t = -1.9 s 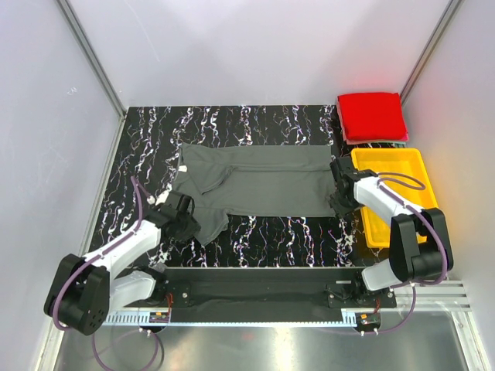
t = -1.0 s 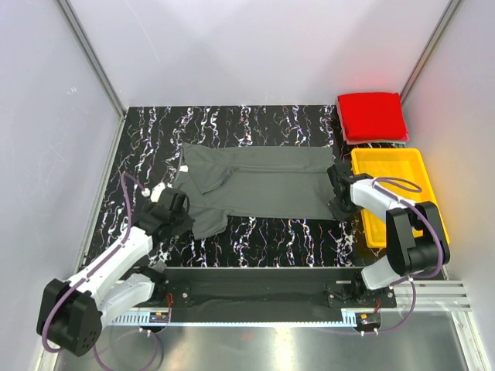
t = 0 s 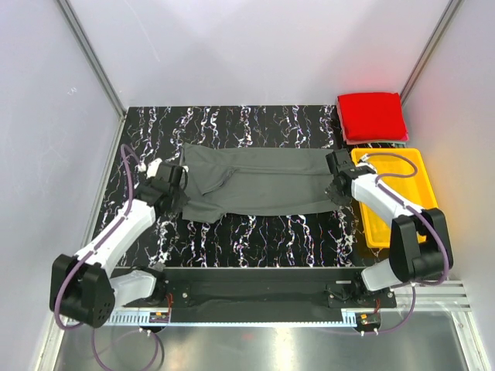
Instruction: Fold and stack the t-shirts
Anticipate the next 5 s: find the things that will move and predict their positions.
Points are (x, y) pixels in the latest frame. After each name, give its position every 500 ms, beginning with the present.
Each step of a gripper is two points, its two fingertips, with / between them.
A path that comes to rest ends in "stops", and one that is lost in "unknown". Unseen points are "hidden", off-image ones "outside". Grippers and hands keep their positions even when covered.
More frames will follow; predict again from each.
dark grey t-shirt: (254, 182) (253, 179) (252, 176) (252, 177) (252, 177) (254, 180) (255, 182) (255, 183) (256, 180) (258, 176) (259, 173)
robot's left gripper: (183, 203)/(183, 203) (182, 179)/(182, 179) (191, 175)/(191, 175) (192, 180)/(192, 180) (193, 178)/(193, 178) (194, 185)/(194, 185) (195, 198)/(195, 198) (195, 198)/(195, 198) (198, 172)/(198, 172) (194, 161)/(194, 161) (192, 165)/(192, 165)
robot's right gripper: (333, 199)/(333, 199) (332, 182)/(332, 182) (322, 186)/(327, 190) (319, 191)/(327, 197) (320, 195)/(326, 200) (328, 206)/(328, 206) (334, 213)/(334, 213) (335, 213)/(335, 213) (332, 194)/(332, 194) (336, 183)/(336, 183) (336, 178)/(336, 178)

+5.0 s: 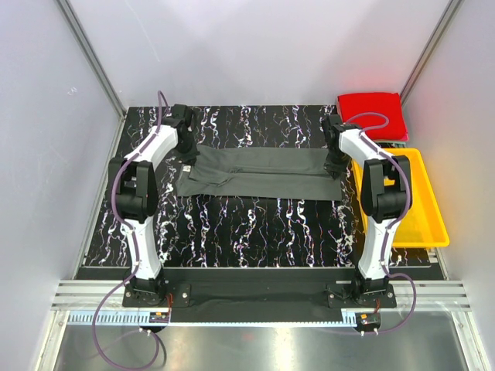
robot's left gripper: (193, 165)/(193, 165) (189, 166)/(193, 165) (180, 169)/(188, 166) (180, 199)/(192, 195) (160, 184)/(173, 180) (175, 168)/(189, 161) (196, 177)/(209, 170) (196, 169)/(206, 164) (190, 167)/(199, 164) (194, 166)/(201, 164) (202, 161)/(202, 161)
robot's right gripper: (336, 178)/(336, 178) (333, 174)/(336, 175) (326, 169)/(335, 173) (320, 184)/(329, 187) (318, 205)/(326, 209) (318, 202)/(326, 206) (327, 203)/(331, 205) (323, 196)/(329, 198) (250, 171)/(260, 168) (219, 172)/(227, 163) (211, 183)/(216, 170)

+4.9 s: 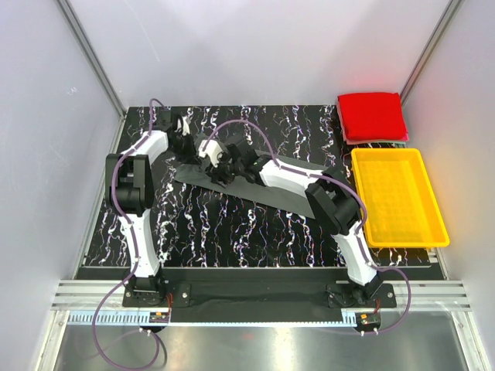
robot's left gripper: (201, 163)/(201, 163) (206, 147)/(206, 147) (210, 142)/(210, 142) (215, 140)/(215, 140) (216, 138)/(216, 138) (218, 143)/(219, 142) (225, 137)/(226, 136) (221, 141)/(224, 138) (206, 137)/(210, 134) (205, 153)/(209, 150) (202, 158)/(206, 155)
robot's right gripper: (212, 182)/(217, 170) (214, 177)/(220, 164) (216, 176)/(223, 163) (224, 163)/(226, 161) (231, 161)/(233, 160) (240, 157)/(245, 157) (232, 159)/(240, 157) (227, 147)/(235, 146) (236, 159)/(240, 158) (241, 156)/(249, 155) (227, 154)/(236, 150)

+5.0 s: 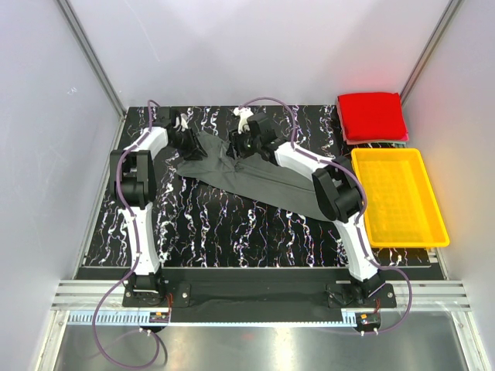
robot's left gripper: (202, 158)/(206, 155) (201, 159)/(206, 156) (201, 159)/(205, 156) (201, 156)/(206, 153) (179, 157)/(189, 153) (178, 174)/(187, 169) (181, 165)/(181, 165) (174, 157)/(179, 154) (200, 149)/(206, 146) (233, 160)/(237, 157) (236, 160)/(242, 156)
robot's right gripper: (226, 154)/(235, 150) (222, 159)/(231, 154) (235, 159)/(235, 159) (243, 159)/(245, 158) (242, 154)/(248, 153) (265, 181)/(267, 181) (286, 204)/(287, 204) (279, 208)/(281, 209) (268, 197)/(273, 198) (271, 184)/(276, 186) (275, 186)/(280, 187)

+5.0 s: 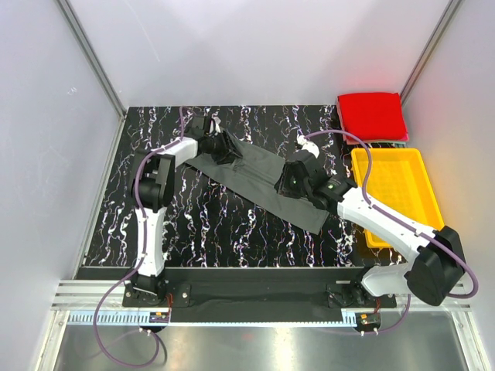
dark grey t-shirt: (257, 178) (257, 178) (257, 178) (255, 167) (254, 164) (254, 164) (254, 164) (254, 164) (253, 166) (240, 188) (240, 189)
robot's left gripper: (236, 160)/(242, 156) (230, 152)/(238, 149) (213, 167)/(214, 167) (209, 137)/(211, 136) (209, 136)/(216, 132) (244, 207)/(255, 203) (266, 217)/(280, 214) (268, 222)/(281, 220) (271, 225)/(271, 225) (221, 251)/(226, 251) (213, 249)/(229, 246)
robot's right gripper: (275, 186)/(280, 187) (275, 187)/(281, 188) (277, 186)/(283, 188) (278, 185)/(285, 186) (281, 186)/(288, 186) (295, 175)/(302, 176) (302, 180)/(308, 180) (307, 183)/(314, 184) (308, 184)/(315, 185) (298, 203)/(304, 204) (281, 232)/(291, 234)

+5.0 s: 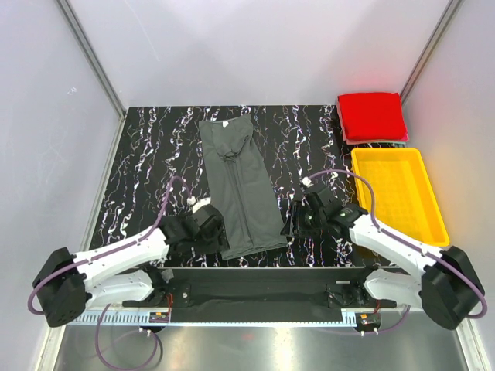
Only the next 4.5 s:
dark grey t-shirt: (240, 189) (240, 190) (241, 192) (241, 193) (241, 194) (241, 194) (240, 191) (239, 179) (238, 169) (239, 163)
robot's left gripper: (213, 250)/(229, 247) (219, 256)/(232, 253) (204, 250)/(219, 245) (215, 257)/(226, 252) (221, 257)/(221, 257) (219, 253)/(219, 253) (217, 253)/(217, 253) (217, 222)/(217, 222) (209, 179)/(209, 179) (210, 167)/(210, 167)
robot's right gripper: (280, 233)/(291, 235) (280, 238)/(289, 240) (284, 245)/(284, 245) (285, 243)/(285, 243) (286, 245)/(286, 245) (283, 248)/(283, 248) (281, 237)/(281, 237) (268, 210)/(268, 210) (266, 167)/(266, 167) (262, 151)/(262, 151)

